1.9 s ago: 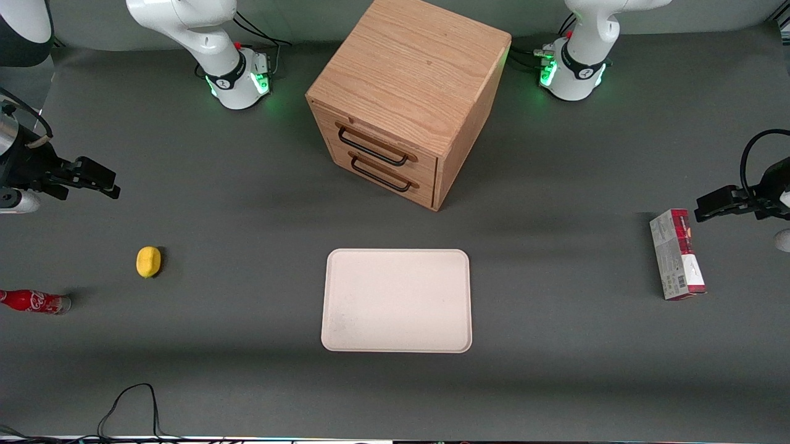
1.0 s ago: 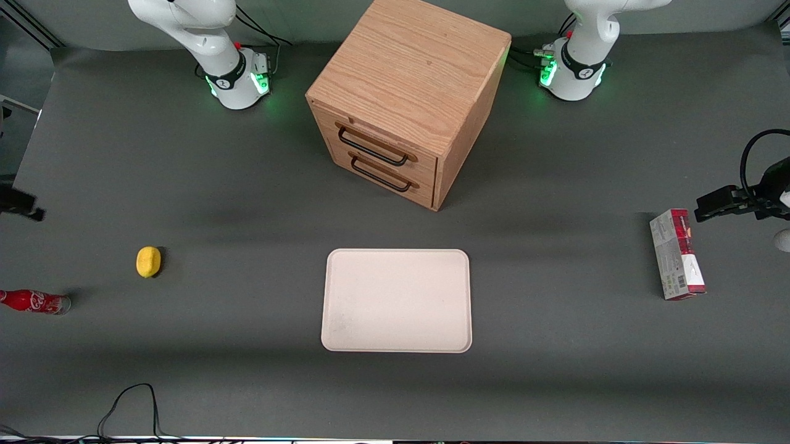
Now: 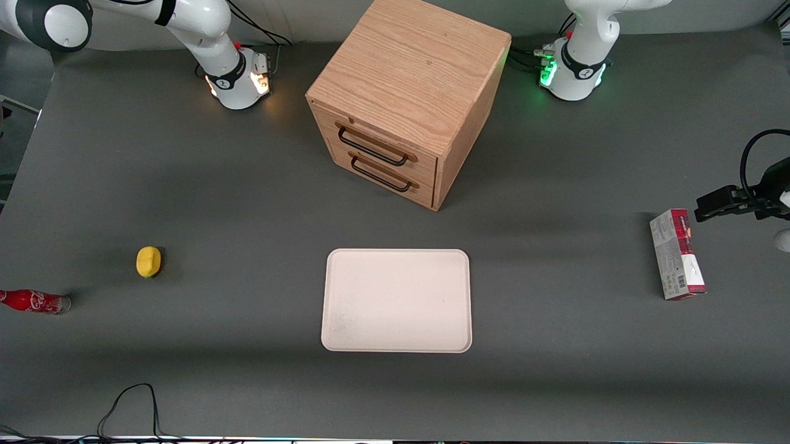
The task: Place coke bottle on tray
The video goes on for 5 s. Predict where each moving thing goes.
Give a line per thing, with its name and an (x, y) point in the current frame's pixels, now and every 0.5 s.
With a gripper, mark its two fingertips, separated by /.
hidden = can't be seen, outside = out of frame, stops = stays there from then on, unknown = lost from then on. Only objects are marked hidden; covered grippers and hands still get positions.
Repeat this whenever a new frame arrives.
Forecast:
gripper: outside outside outside outside/(10, 303) outside/(9, 297) outside/(20, 297) outside/(22, 298) (4, 303)/(17, 300) outside outside outside

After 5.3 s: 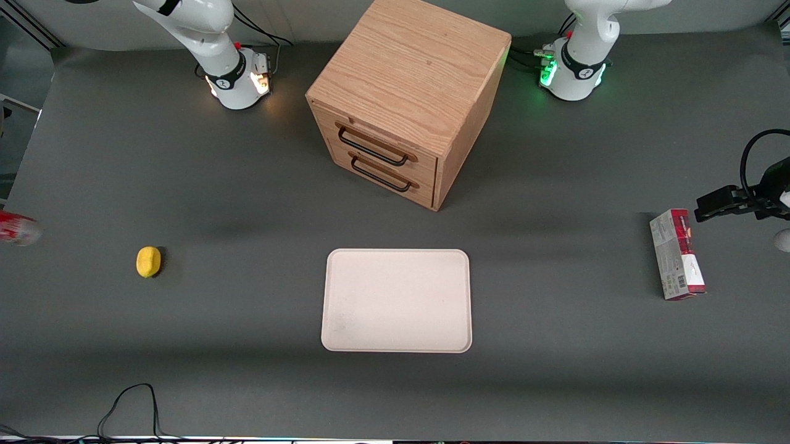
red coke bottle: (4, 227) (135, 233) (255, 232) (302, 250) (324, 278) (330, 292) (335, 305) stops
gripper: outside (90, 225)/(108, 226) (247, 216)/(265, 218) (282, 239)/(299, 241) (316, 280)/(332, 281) (330, 301)/(344, 302) (326, 309)/(339, 311) (321, 310)/(346, 313) (305, 278)/(349, 282) (238, 202)/(289, 204) (124, 195)/(173, 196)

